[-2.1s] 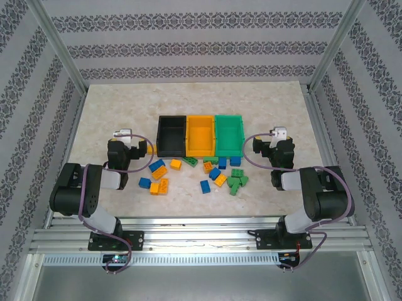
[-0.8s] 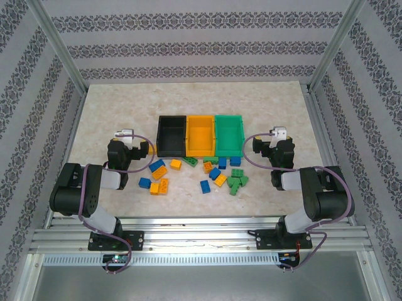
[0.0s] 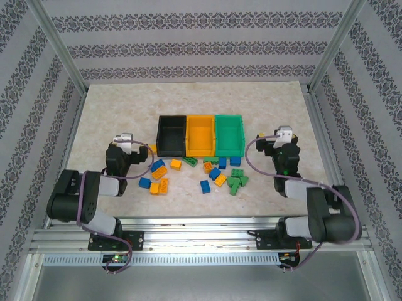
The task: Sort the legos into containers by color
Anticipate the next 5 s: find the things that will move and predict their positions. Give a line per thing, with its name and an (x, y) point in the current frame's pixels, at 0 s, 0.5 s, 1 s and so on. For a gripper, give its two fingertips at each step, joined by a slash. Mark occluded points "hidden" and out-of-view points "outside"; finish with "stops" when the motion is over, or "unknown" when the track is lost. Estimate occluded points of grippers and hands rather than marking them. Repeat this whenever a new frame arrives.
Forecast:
black bin: (171, 136) (171, 136) (170, 136) (168, 128) (167, 121) stops
yellow bin: (200, 136) (200, 136) (199, 136) (197, 128) (195, 121) stops
green bin: (229, 136) (229, 136) (228, 136) (225, 128) (222, 122) stops
yellow square brick: (152, 149) (152, 149) (151, 149) (149, 148) (148, 147) (148, 147) (148, 147) (148, 147) (148, 147) hidden (161, 125)
robot's left gripper: (121, 142)/(142, 143) (119, 124)/(140, 121) (145, 137)/(156, 134) (153, 137)/(162, 134) (154, 127)/(165, 123) (148, 131)/(162, 128) (142, 147)/(155, 146) (142, 146)/(153, 146) (144, 148)/(150, 148) (144, 133)/(150, 133) (152, 121)/(162, 121)
robot's right gripper: (262, 133)/(285, 134) (260, 124)/(279, 128) (244, 142)/(252, 145) (238, 137)/(244, 139) (237, 127)/(244, 130) (242, 134)/(250, 136) (238, 139)/(247, 141) stops

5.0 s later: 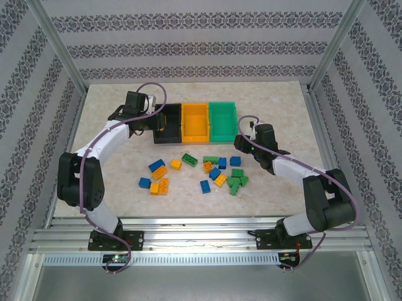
yellow square brick: (161, 125) (170, 117) (170, 117) (170, 117) (170, 117) (170, 117) (170, 117) (170, 117) (170, 117) hidden (170, 117)
long green brick: (210, 160) (210, 160) (210, 160) hidden hidden hidden hidden hidden hidden (194, 126) hidden
robot's left gripper: (152, 121)/(162, 121) (162, 124)/(173, 124) (205, 151)/(213, 157) (219, 159)/(225, 168) (214, 155)/(221, 165) (203, 150)/(210, 159) (203, 153)/(208, 159) (203, 157)/(206, 161) (201, 148)/(204, 151) (190, 112)/(201, 117) (214, 136)/(223, 144)
robot's right gripper: (237, 139)/(247, 140) (237, 139)/(246, 140) (247, 137)/(255, 140) stops

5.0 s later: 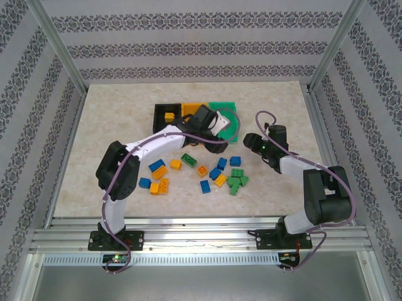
blue square brick: (222, 164) hidden hidden hidden hidden hidden hidden (217, 122) stops
robot's left gripper: (214, 137)/(223, 145) (216, 161)/(224, 168) (219, 160)/(225, 165) (219, 156)/(223, 160) (223, 116)/(229, 120) (217, 126)/(226, 131) (212, 139)/(221, 145) (212, 150)/(221, 157) (225, 151)/(234, 159) (233, 153)/(242, 163) (230, 156)/(238, 166)

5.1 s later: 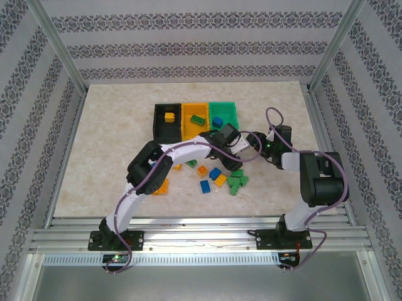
blue square brick: hidden hidden (227, 140) (227, 119) hidden (224, 130) stops
robot's left gripper: (231, 156)/(237, 165) (230, 159)/(234, 164) (224, 145)/(228, 148) (221, 115)/(229, 118) (214, 126)/(224, 131) (213, 134)/(223, 139) (221, 160)/(229, 168) (227, 185)/(234, 193) (227, 187)/(236, 193) (228, 188)/(238, 194) (230, 190)/(235, 194)

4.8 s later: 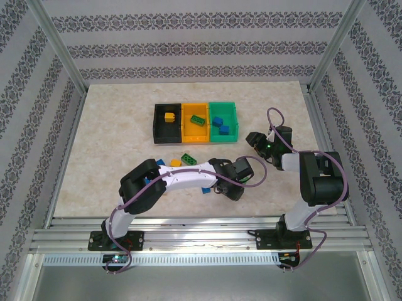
robot's left gripper: (229, 189)/(236, 194) (230, 189)/(235, 193) (232, 175)/(235, 178) (209, 139)/(213, 141) (191, 123)/(199, 125) (187, 128)/(196, 131) (179, 137)/(188, 139) (170, 148)/(180, 151) (168, 164)/(180, 166) (171, 163)/(182, 166) (173, 164)/(181, 166)
robot's right gripper: (247, 137)/(252, 143) (247, 137)/(252, 143) (247, 137)/(252, 143) (247, 137)/(252, 143) (247, 137)/(252, 143) (247, 137)/(252, 143) (243, 138)/(249, 144) (240, 140)/(246, 146) stops

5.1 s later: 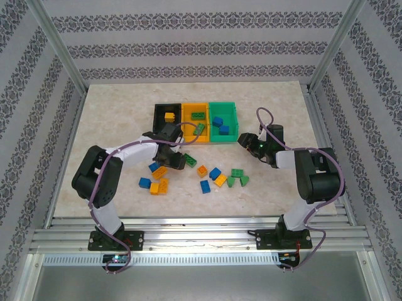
robot's left gripper: (173, 164)/(180, 166) (168, 152)/(176, 154) (163, 125)/(171, 126) (165, 121)/(174, 123) (163, 126)/(175, 127) (161, 137)/(172, 139) (157, 141)/(171, 144) (156, 144)/(170, 147) (148, 144)/(161, 143) (151, 143)/(164, 142) (154, 145)/(166, 143)
robot's right gripper: (238, 139)/(244, 144) (238, 139)/(244, 144) (238, 138)/(244, 143) (238, 138)/(244, 143) (238, 138)/(244, 143) (238, 139)/(244, 144) (232, 146)/(238, 150) (206, 156)/(215, 155) (186, 154)/(195, 151) (182, 163)/(191, 159) (185, 164)/(191, 161)

